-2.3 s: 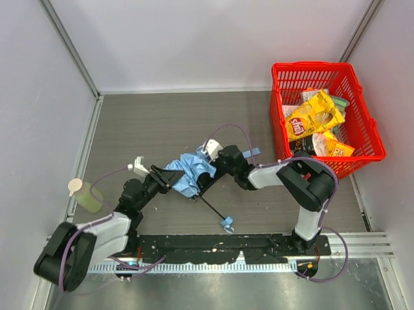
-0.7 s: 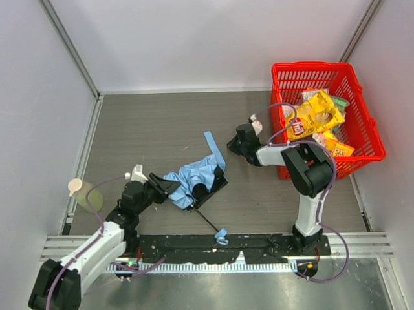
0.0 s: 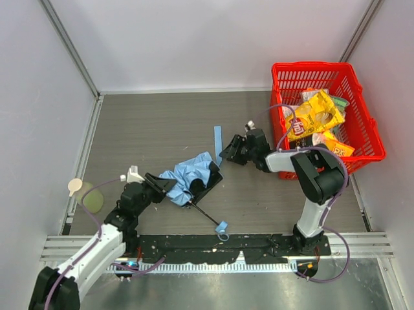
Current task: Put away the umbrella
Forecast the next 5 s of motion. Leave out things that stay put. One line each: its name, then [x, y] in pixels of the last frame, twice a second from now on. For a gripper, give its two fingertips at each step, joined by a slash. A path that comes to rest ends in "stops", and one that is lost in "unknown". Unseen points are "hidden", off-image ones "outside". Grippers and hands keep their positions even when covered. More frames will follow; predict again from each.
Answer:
light blue folding umbrella: [196, 178] [196, 174] [196, 172] [195, 172] [195, 171] [196, 174] [200, 177] [200, 174] [197, 170] stops
robot's left gripper: [172, 185]/[175, 180] [172, 183]/[175, 179] [172, 181]/[175, 176] [169, 182]/[172, 177] [171, 184]/[174, 177] [170, 187]/[173, 180] [170, 190]/[179, 177] [165, 188]/[175, 174] [171, 187]/[179, 171] [169, 180]/[176, 169] [174, 171]/[174, 170]
robot's right gripper: [220, 156]/[227, 159] [217, 147]/[217, 147] [218, 134]/[222, 137] [202, 169]/[218, 159] [178, 198]/[186, 179] [176, 190]/[180, 183] [181, 194]/[188, 188] [184, 185]/[188, 181] [181, 182]/[183, 179] [178, 182]/[180, 178] [180, 179]/[184, 175]

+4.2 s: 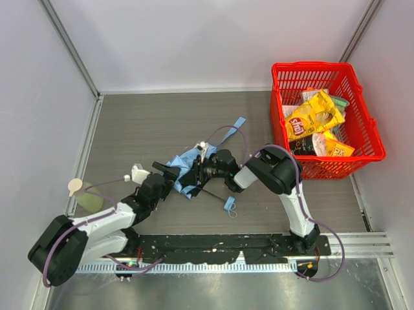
robot's left gripper: [169, 184]/[178, 168] [172, 172]/[174, 170] [171, 177]/[176, 169] [169, 179]/[179, 160] [175, 173]/[179, 165] [177, 175]/[180, 170] [174, 179]/[177, 174] [172, 181]/[174, 175] [166, 186]/[174, 167] [170, 184]/[176, 167] [172, 178]/[173, 174]
robot's right gripper: [180, 182]/[182, 179] [179, 180]/[181, 176] [181, 180]/[184, 176] [182, 181]/[185, 177] [183, 179]/[186, 174] [186, 183]/[195, 173] [179, 186]/[191, 171] [181, 187]/[187, 181] [180, 186]/[181, 184] [182, 184]/[183, 183] [182, 183]/[186, 181]

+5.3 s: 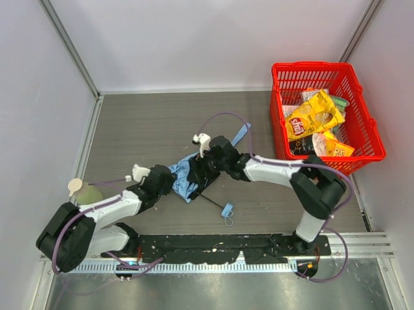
light blue folding umbrella: [197, 173] [199, 174] [200, 175] [200, 176] [199, 175] [197, 173] [195, 165] [198, 165] [201, 168] [204, 170] [204, 171]
robot's left gripper: [173, 180]/[175, 176] [172, 185]/[174, 180] [171, 186]/[174, 181] [170, 187]/[173, 181] [168, 188]/[170, 183] [167, 186]/[169, 181] [166, 186]/[174, 168] [172, 176]/[181, 159] [177, 169]/[179, 165] [181, 173]/[183, 169] [177, 176]/[179, 171]
robot's right gripper: [187, 180]/[198, 170] [179, 188]/[187, 171] [188, 203]/[197, 186] [176, 200]/[183, 181] [174, 197]/[180, 184] [174, 191]/[179, 184] [182, 177]/[186, 173] [183, 177]/[185, 175] [187, 174]/[187, 174] [187, 184]/[194, 175] [184, 184]/[192, 177]

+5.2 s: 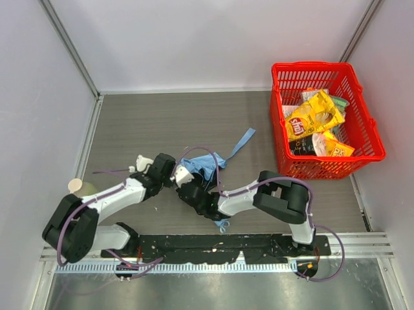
light blue folding umbrella: [203, 172] [195, 164] [193, 162] [197, 163] [197, 167] [198, 170] [196, 169] [196, 168] [197, 170] [197, 174] [196, 175]
robot's left gripper: [176, 175]/[178, 171] [165, 186]/[174, 168] [166, 183]/[175, 166] [173, 172]/[178, 161] [177, 165]/[178, 162] [179, 171]/[181, 168] [175, 175]/[178, 167] [174, 177]/[182, 160] [180, 168]/[181, 165] [181, 172]/[183, 167] [180, 176]/[183, 170]
robot's right gripper: [187, 181]/[189, 180] [181, 176]/[184, 172] [182, 177]/[183, 175] [184, 176]/[185, 175] [183, 175]/[189, 172] [183, 189]/[193, 176] [186, 180]/[191, 175] [183, 179]/[185, 176] [184, 179]/[187, 177] [187, 178]/[196, 170] [184, 189]/[193, 176]

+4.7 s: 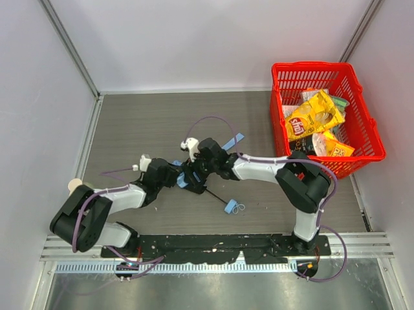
robot's left gripper: [180, 174]/[183, 168] [180, 176]/[183, 171] [175, 178]/[181, 165] [177, 175]/[187, 159] [181, 173]/[183, 168] [181, 175]/[184, 170] [179, 176]/[182, 169] [177, 175]/[181, 167] [178, 178]/[185, 163] [183, 173]/[185, 167] [183, 175]/[186, 169]
robot's right gripper: [185, 182]/[194, 171] [186, 187]/[195, 176] [184, 182]/[190, 176] [185, 183]/[188, 180] [187, 183]/[191, 180] [188, 186]/[199, 173] [184, 184]/[194, 173] [185, 182]/[190, 175] [185, 182]/[188, 180] [186, 182]/[190, 181] [184, 185]/[195, 172]

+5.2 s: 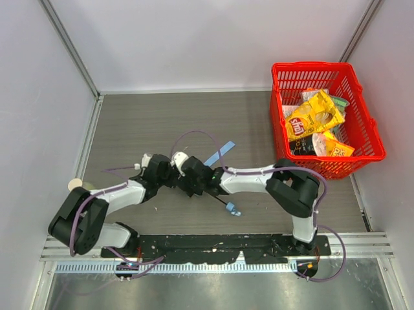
robot's left gripper: [182, 176]/[185, 170] [181, 175]/[185, 168] [180, 177]/[188, 163] [183, 174]/[187, 169] [181, 178]/[184, 172] [180, 181]/[183, 174] [178, 182]/[181, 175] [173, 184]/[181, 166] [178, 176]/[188, 159] [186, 169]/[188, 166] [184, 180]/[187, 175]
robot's right gripper: [185, 188]/[195, 174] [188, 181]/[193, 176] [188, 182]/[191, 180] [188, 184]/[190, 184] [181, 187]/[192, 175] [183, 188]/[196, 177] [182, 187]/[193, 176] [188, 185]/[196, 176] [186, 183]/[192, 178] [187, 182]/[193, 178] [186, 191]/[195, 183]

